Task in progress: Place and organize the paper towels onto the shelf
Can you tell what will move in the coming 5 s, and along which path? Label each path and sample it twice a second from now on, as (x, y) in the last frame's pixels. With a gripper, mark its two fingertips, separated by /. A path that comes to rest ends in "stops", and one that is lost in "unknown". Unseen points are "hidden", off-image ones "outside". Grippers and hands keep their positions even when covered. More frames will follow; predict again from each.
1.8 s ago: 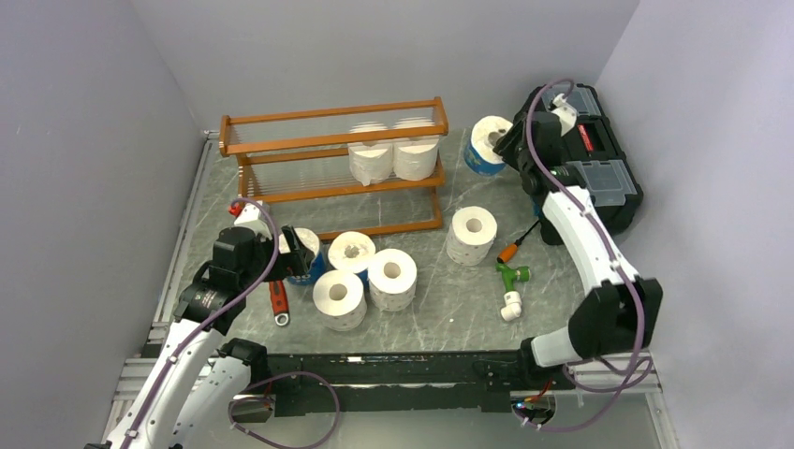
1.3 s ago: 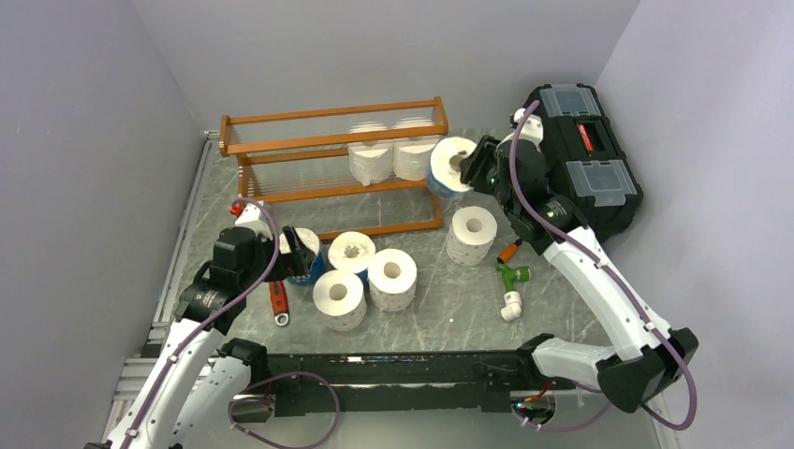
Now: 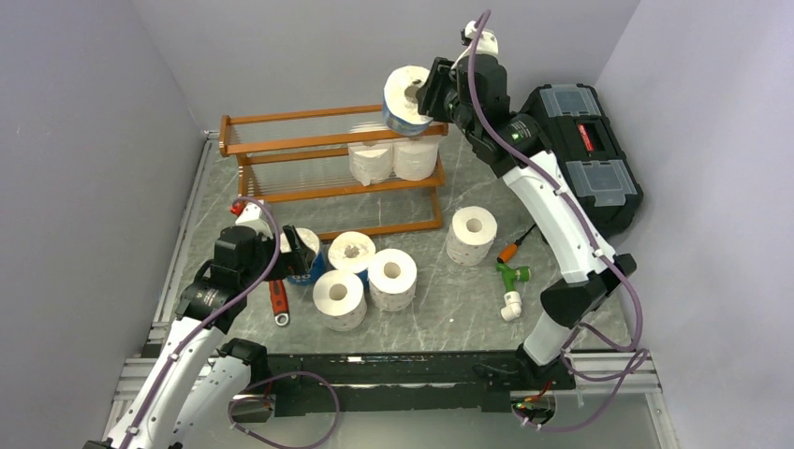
robot's right gripper: (421, 93)/(439, 96) (419, 93)/(437, 96) (426, 87)/(444, 92) (421, 87)/(438, 92) (423, 92)/(440, 97) (424, 89)/(443, 95) (422, 82)/(446, 90) (426, 89)/(458, 99) (419, 118)/(456, 114) (410, 125)/(446, 116) (407, 122)/(443, 113)

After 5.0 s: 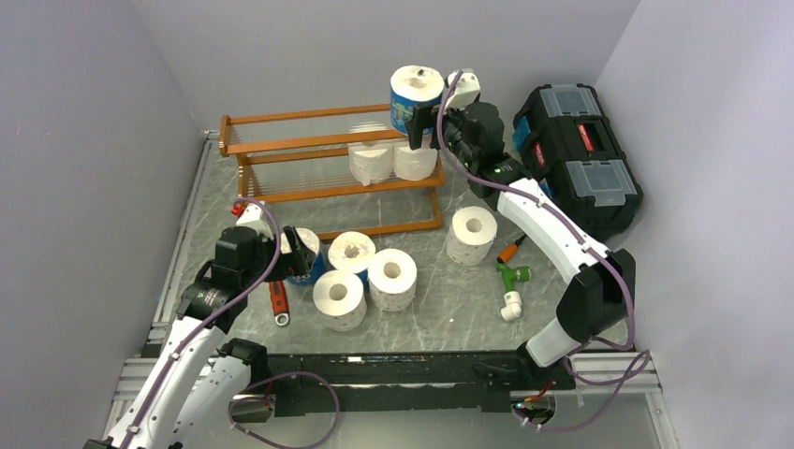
robot's left gripper: (281, 259)/(314, 254) (281, 260)/(314, 254) (281, 259)/(314, 254) (280, 260)/(313, 254) (280, 260)/(313, 254) (281, 260)/(314, 254) (280, 259)/(313, 252) (266, 264)/(299, 248) (264, 266)/(291, 245) (270, 260)/(296, 241) (274, 262)/(301, 245)
robot's right gripper: (407, 123)/(443, 114) (406, 119)/(441, 111) (404, 116)/(439, 107) (404, 116)/(440, 107) (406, 117)/(443, 108) (421, 149)/(456, 138) (430, 200)/(463, 199) (431, 231)/(460, 233) (415, 241)/(441, 241) (429, 194)/(461, 196) (422, 126)/(462, 117)

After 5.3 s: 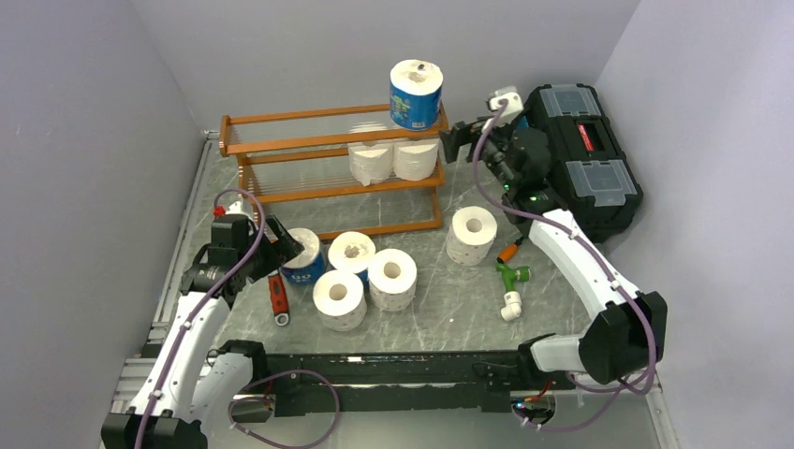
robot's left gripper: (274, 264)/(301, 247) (286, 203)/(310, 196) (335, 98)/(360, 90) (363, 105)/(384, 95) (373, 94)/(392, 84) (378, 92)/(396, 82) (382, 86)/(397, 76) (354, 99)/(369, 86) (362, 103)/(378, 93) (375, 103)/(390, 93) (369, 107)/(385, 96)
robot's right gripper: (439, 131)/(475, 118) (453, 102)/(483, 96) (453, 83)/(471, 86) (446, 73)/(459, 81) (418, 85)/(431, 91) (412, 101)/(426, 106) (401, 114)/(418, 117) (431, 96)/(449, 99) (422, 92)/(436, 97) stops

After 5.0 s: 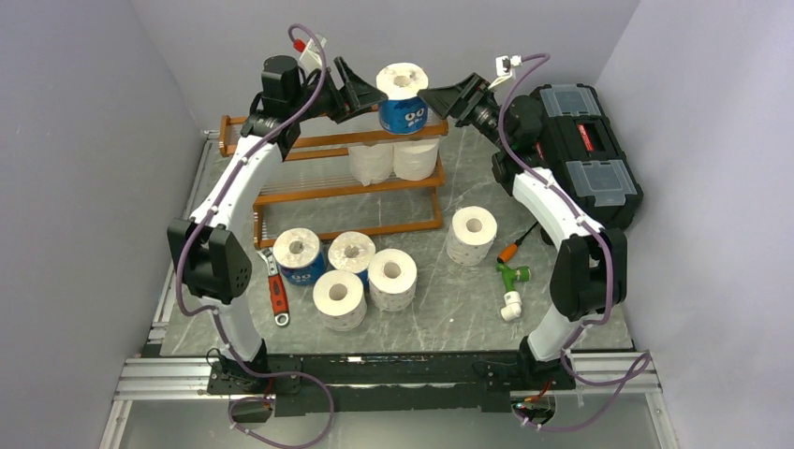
robot's left gripper: (369, 107)/(385, 96) (362, 110)/(379, 99) (373, 106)/(389, 95) (380, 99)/(395, 88) (390, 99)/(405, 89) (385, 100)/(401, 88) (334, 111)/(357, 97) (276, 170)/(309, 156) (257, 242)/(293, 228) (263, 267)/(296, 249) (262, 268)/(290, 249)
robot's right gripper: (420, 91)/(434, 97) (418, 78)/(430, 84) (409, 91)/(421, 97) (414, 92)/(429, 98) (423, 91)/(438, 97) (426, 91)/(442, 97) (443, 99)/(466, 101) (437, 188)/(464, 186) (445, 227)/(473, 231) (435, 243)/(462, 245) (437, 245)/(463, 245)

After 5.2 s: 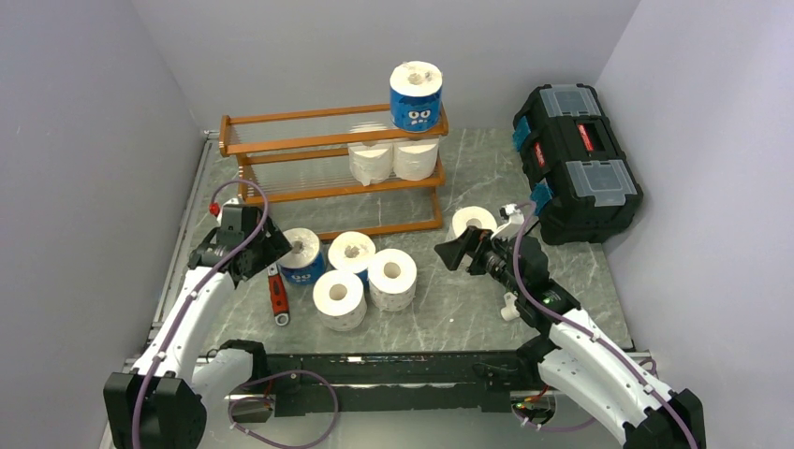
blue-wrapped paper towel roll: (299, 256) (299, 256) (299, 256) (298, 258) (299, 248) (309, 188) (319, 127) (340, 102) (354, 101) (359, 100) (361, 99)
robot's left gripper: (261, 266)/(287, 247) (268, 265)/(294, 249) (275, 262)/(292, 251) (277, 260)/(291, 252) (270, 260)/(284, 252) (251, 210)/(265, 201) (281, 134)/(295, 124) (311, 108)/(324, 97) (325, 104)/(338, 94) (331, 104)/(344, 94) (332, 102)/(346, 91)

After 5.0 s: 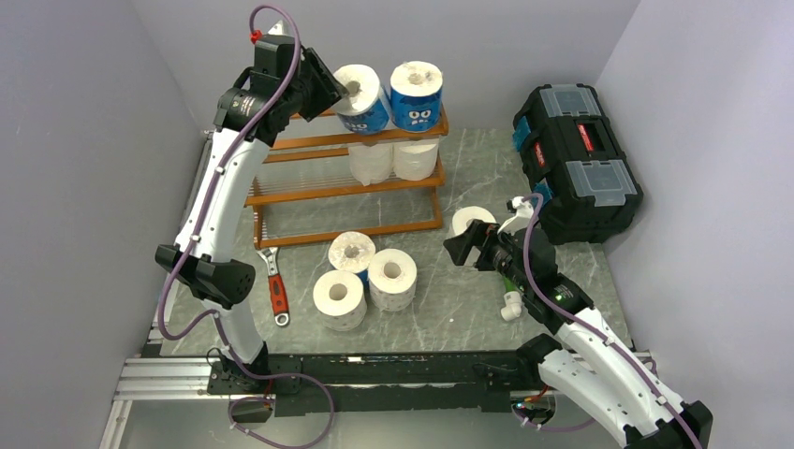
robot's left gripper: (332, 102)/(347, 90) (333, 95)/(348, 84) (325, 91)/(349, 74) (298, 116)/(335, 115) (320, 116)/(355, 132) (331, 113)/(365, 129) (338, 113)/(370, 127) (337, 110)/(370, 124) (335, 110)/(368, 128) (338, 108)/(370, 128) (331, 104)/(365, 124)

